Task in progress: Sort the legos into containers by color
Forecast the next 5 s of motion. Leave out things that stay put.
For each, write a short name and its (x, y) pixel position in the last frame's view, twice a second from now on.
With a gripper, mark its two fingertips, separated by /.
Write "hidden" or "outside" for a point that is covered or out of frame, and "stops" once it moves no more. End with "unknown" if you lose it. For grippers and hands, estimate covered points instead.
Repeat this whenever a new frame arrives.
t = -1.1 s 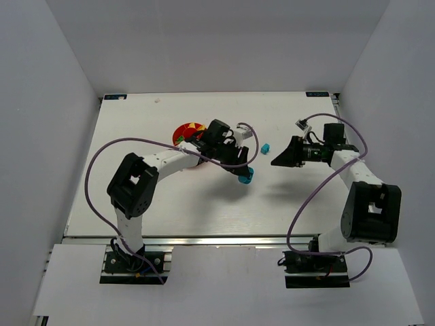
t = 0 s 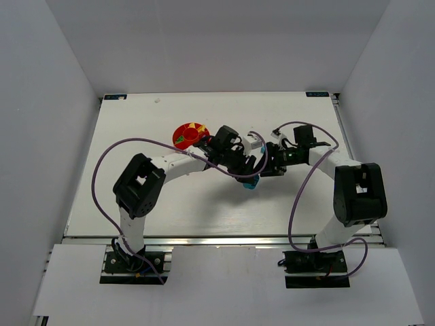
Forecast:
large teal lego: (251, 181) (252, 181) (250, 168) (217, 145) (186, 142) (183, 142) (182, 141) (182, 141) (183, 146) stops
robot's left gripper: (249, 176)/(254, 182) (250, 176)/(256, 182) (245, 165)/(256, 177) (172, 131)/(197, 139) (145, 154)/(170, 158) (138, 154)/(164, 156) stops
robot's right gripper: (252, 172)/(260, 175) (251, 175)/(255, 176) (250, 168)/(254, 169) (219, 131)/(222, 126) (177, 148)/(179, 141) (181, 141)/(183, 133) (180, 140)/(183, 132) (179, 140)/(182, 132) (180, 146)/(183, 139) (180, 145)/(183, 138) (182, 143)/(186, 137)

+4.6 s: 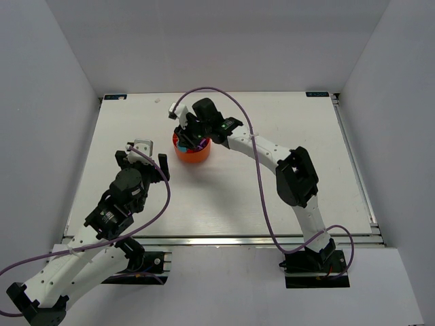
small teal lego: hidden hidden hidden (265, 149) (265, 149) (265, 149) (265, 149) (259, 147) (219, 145) (195, 146) (191, 147)
robot's left gripper: (138, 154)/(164, 156) (138, 154)/(164, 156) (140, 154)/(166, 156) (170, 158)/(173, 159) (176, 163)/(194, 173) (177, 163)/(195, 173) (177, 163)/(195, 173) (177, 163)/(195, 173) (172, 160)/(191, 170) (169, 158)/(188, 167) (168, 158)/(188, 167)
robot's right gripper: (180, 144)/(183, 137) (183, 144)/(186, 138) (184, 146)/(188, 139) (241, 124)/(254, 119) (258, 143)/(272, 145) (263, 146)/(277, 152) (263, 148)/(270, 152) (261, 146)/(266, 148) (223, 141)/(224, 137) (195, 148)/(195, 143) (196, 150)/(197, 145)

